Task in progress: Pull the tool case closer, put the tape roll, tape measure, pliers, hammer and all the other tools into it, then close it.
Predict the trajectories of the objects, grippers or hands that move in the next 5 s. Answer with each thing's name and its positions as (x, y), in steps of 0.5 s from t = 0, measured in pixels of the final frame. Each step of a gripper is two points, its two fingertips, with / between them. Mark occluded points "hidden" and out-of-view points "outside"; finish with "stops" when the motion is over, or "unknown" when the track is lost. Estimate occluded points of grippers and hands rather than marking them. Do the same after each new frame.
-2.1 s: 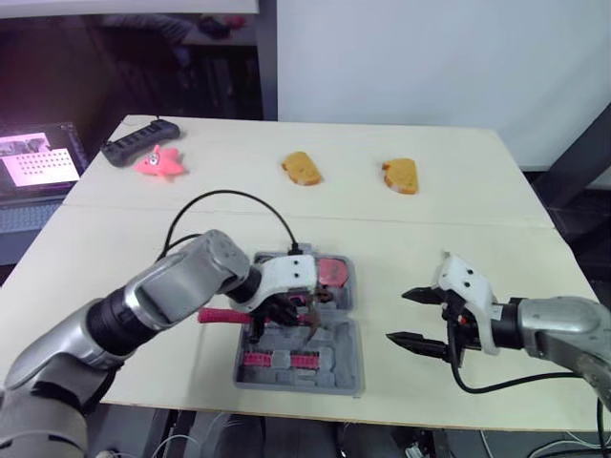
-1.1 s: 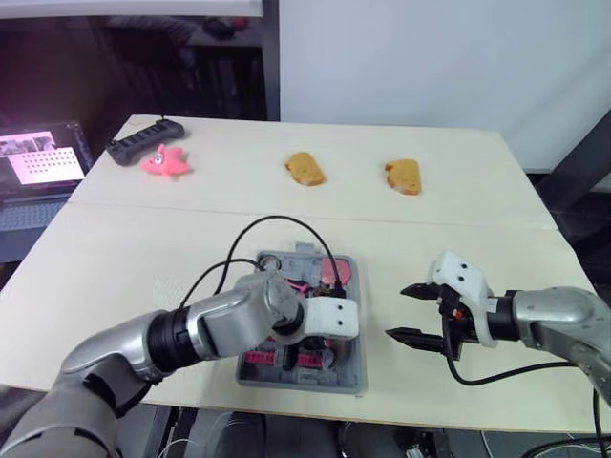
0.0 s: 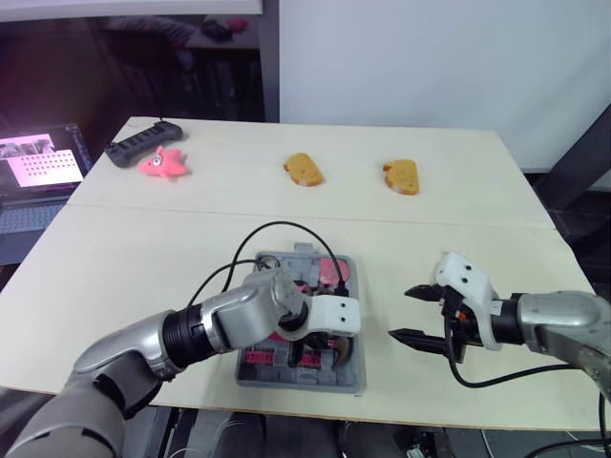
left gripper: (318, 339)/(316, 348) (307, 322)/(302, 343) (304, 326)/(300, 342) (301, 330)/(298, 341) (299, 335)/(297, 340) (299, 338)/(297, 343) (287, 314)/(285, 320) (238, 282)/(237, 289) (111, 296)/(125, 310) (74, 311)/(103, 335) (115, 305)/(140, 332)
right gripper: (404, 294)/(388, 332) (402, 293)/(386, 331) (401, 293)/(384, 331) (399, 292)/(383, 331) (398, 292)/(382, 332) (395, 295)/(380, 334) (393, 295)/(377, 334) (405, 294)/(388, 331) (463, 301)/(442, 333) (487, 310)/(464, 338) (478, 303)/(455, 324)

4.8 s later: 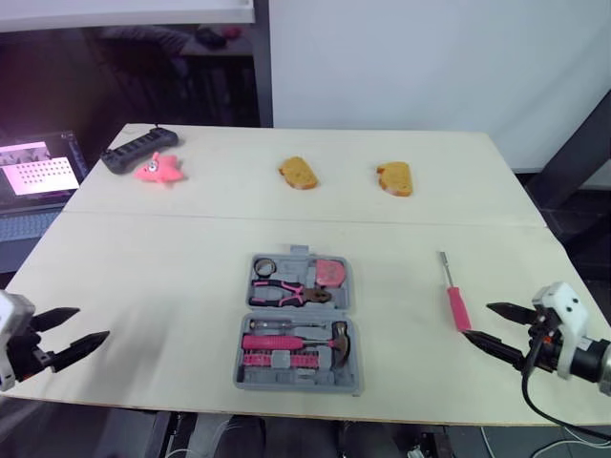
pink-handled screwdriver: (456, 298) (451, 295) (446, 293) (439, 291) (422, 286) (403, 327) (395, 343) (396, 344) (399, 343) (402, 342) (408, 331)
left gripper: (80, 309)/(110, 332) (166, 298)/(185, 333) (235, 290)/(246, 335) (234, 294)/(248, 338) (233, 299)/(249, 340) (234, 305)/(248, 350) (229, 301)/(240, 349) (219, 312)/(223, 366) (215, 324)/(218, 380) (215, 326)/(221, 382) (227, 311)/(232, 363)
right gripper: (486, 305)/(462, 332) (467, 300)/(444, 311) (451, 294)/(429, 294) (443, 291)/(428, 293) (424, 285)/(416, 287) (403, 327)/(394, 329) (419, 302)/(391, 314) (427, 320)/(390, 310) (416, 344)/(391, 325) (406, 333)/(398, 332) (408, 322)/(400, 324)

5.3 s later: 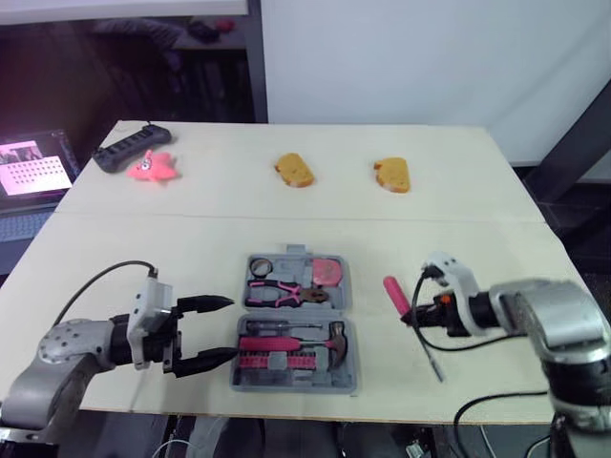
pink-handled screwdriver: (411, 324) (414, 331) (415, 335) (414, 334) (403, 318) (376, 277) (319, 346) (289, 376) (284, 379) (277, 379) (277, 380)
grey plastic tool case: (295, 324) (294, 324) (293, 324) (293, 324) (293, 324) (293, 324) (293, 324) (290, 324) (285, 324) stops
left gripper: (235, 302)/(240, 351) (238, 290)/(244, 337) (238, 276)/(245, 321) (237, 267)/(244, 310) (235, 271)/(242, 312) (227, 277)/(235, 318) (208, 318)/(207, 369) (199, 344)/(192, 401) stops
right gripper: (409, 315)/(402, 320) (421, 327)/(397, 333) (426, 334)/(392, 339) (421, 334)/(396, 336) (406, 315)/(396, 320) (378, 270)/(368, 280) (323, 342)/(319, 350) (292, 373)/(291, 380) (284, 375)/(283, 383) (278, 375)/(277, 383) (272, 363)/(264, 406)

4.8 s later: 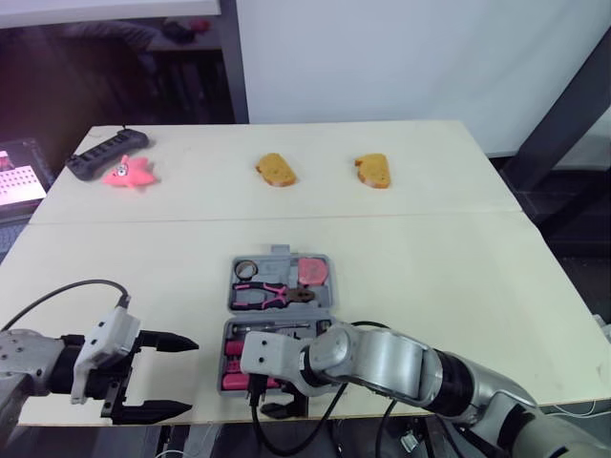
pink-handled claw hammer: (280, 345) (281, 345) (280, 345) (282, 345) (284, 345) (285, 345) (283, 354) (280, 359) (277, 361) (274, 364) (274, 365)
pink-handled screwdriver: (275, 381) (276, 380) (275, 381) (277, 380) (279, 379) (281, 379) (280, 389) (277, 394) (273, 397) (270, 401) (269, 403)
grey plastic tool case: (281, 325) (282, 325) (281, 325) (283, 325) (285, 325) (286, 325) (284, 332) (281, 337) (278, 340) (275, 343) (275, 344)
left gripper: (200, 347)/(193, 406) (200, 344)/(193, 403) (200, 340)/(194, 398) (208, 320)/(205, 355) (215, 300)/(217, 311) (225, 311)/(228, 316) (232, 321)/(234, 325) (233, 326)/(235, 330) (231, 328)/(233, 331) (228, 329)/(230, 333) (218, 327)/(220, 331)
right gripper: (270, 364)/(262, 409) (275, 369)/(269, 396) (282, 375)/(280, 381) (318, 343)/(315, 348) (354, 311)/(350, 315) (350, 305)/(347, 309) (338, 313)/(334, 318) (331, 318)/(329, 323) (329, 321)/(326, 326) (326, 324)/(324, 329) (334, 326)/(332, 331)

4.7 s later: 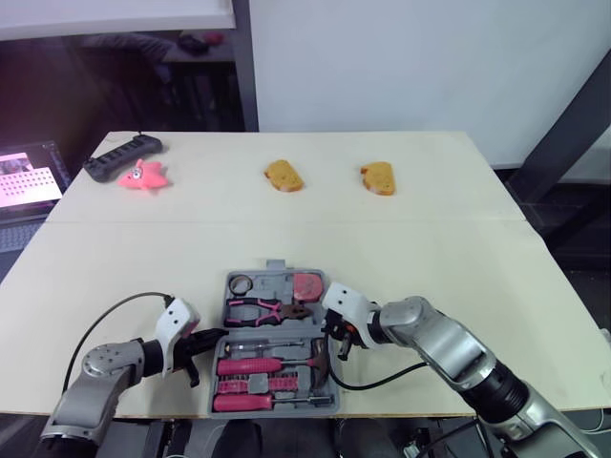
grey plastic tool case: (274, 343) (276, 344) (278, 345) (279, 345) (277, 345) (277, 344) (274, 344) (272, 343) (270, 346) (275, 373) (278, 377)
left gripper: (227, 330)/(229, 334) (213, 326)/(215, 330) (199, 322)/(201, 325) (216, 364)/(218, 369) (241, 375)/(242, 380) (248, 370)/(249, 375) (247, 372)/(248, 377) (245, 374)/(246, 379) (226, 358)/(227, 364) (172, 342)/(173, 345) (168, 342)/(169, 345)
right gripper: (326, 325)/(323, 330) (339, 327)/(336, 331) (352, 328)/(349, 332) (332, 314)/(329, 318) (343, 289)/(328, 308) (315, 295)/(320, 300) (302, 285)/(314, 290) (302, 288)/(312, 291) (302, 299)/(310, 296) (353, 343)/(356, 396) (397, 303)/(399, 360)

